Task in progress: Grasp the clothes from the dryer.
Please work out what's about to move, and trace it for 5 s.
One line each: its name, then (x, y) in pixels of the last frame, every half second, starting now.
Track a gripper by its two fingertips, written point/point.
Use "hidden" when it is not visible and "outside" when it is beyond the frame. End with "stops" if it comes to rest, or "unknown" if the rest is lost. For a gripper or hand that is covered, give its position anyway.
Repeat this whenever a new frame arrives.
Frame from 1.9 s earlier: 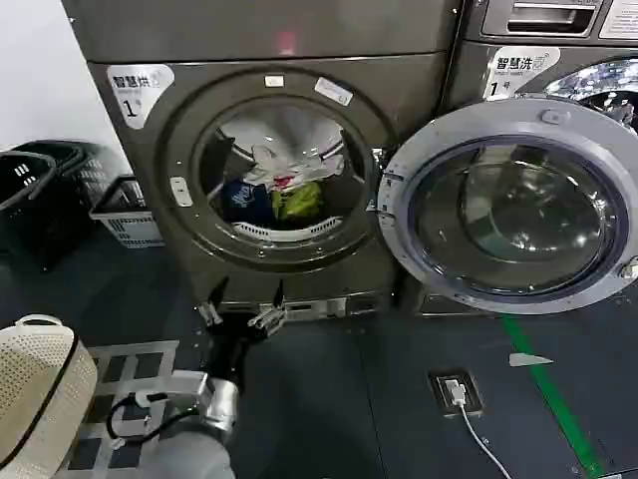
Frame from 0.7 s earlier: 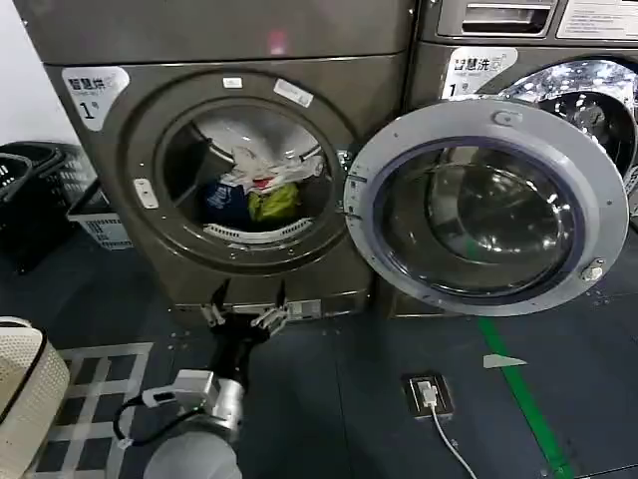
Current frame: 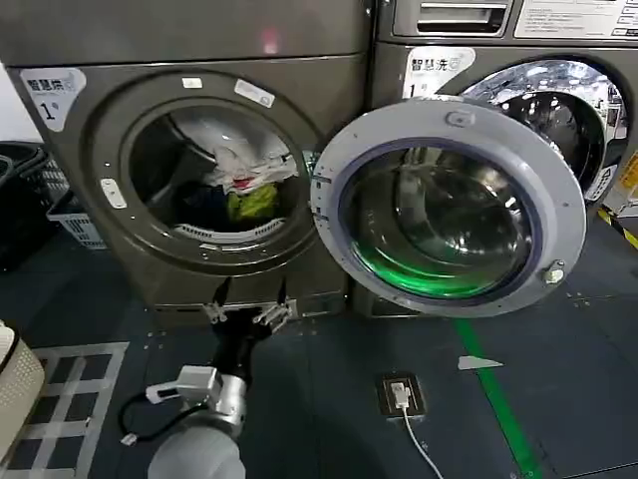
yellow-green garment: (252, 205) (251, 205) (255, 211) (251, 220) (250, 231) (252, 243) (250, 258) (246, 274) (249, 293) (250, 305) (248, 305)
robot's left gripper: (253, 282)/(293, 285) (235, 279)/(276, 280) (220, 276)/(261, 276) (213, 275)/(254, 274) (209, 274)/(250, 273) (212, 273)/(253, 272) (214, 273)/(254, 272) (214, 273)/(254, 272) (212, 268)/(252, 267) (224, 242)/(259, 240) (233, 220)/(265, 219)

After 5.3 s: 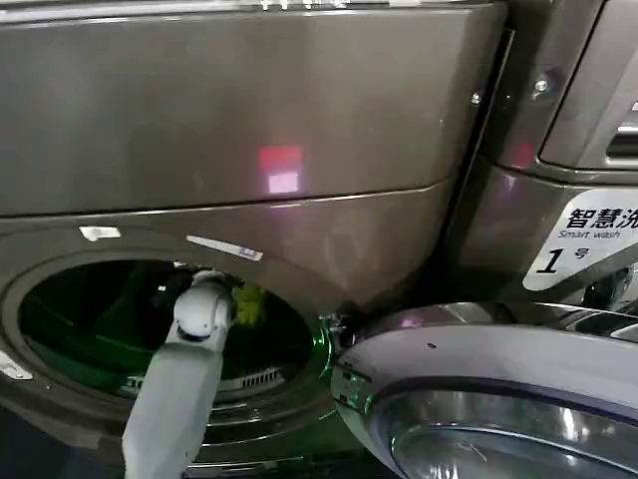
robot's left gripper: (239, 215)/(269, 216) (268, 213)/(293, 225) (294, 223)/(303, 248) (270, 233)/(268, 259) (243, 246)/(235, 271) (242, 260)/(234, 284) (237, 280)/(228, 304) (239, 299)/(239, 299) (239, 298)/(239, 298) (260, 280)/(260, 280) (303, 240)/(303, 240)

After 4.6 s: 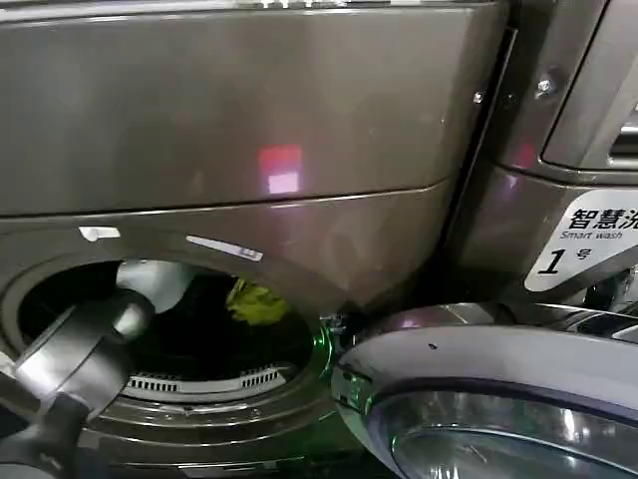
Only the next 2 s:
robot's left gripper: (273, 269)/(273, 269) (316, 226)/(316, 226) (290, 177)/(290, 177) (248, 193)/(248, 193) (247, 200)/(247, 200)

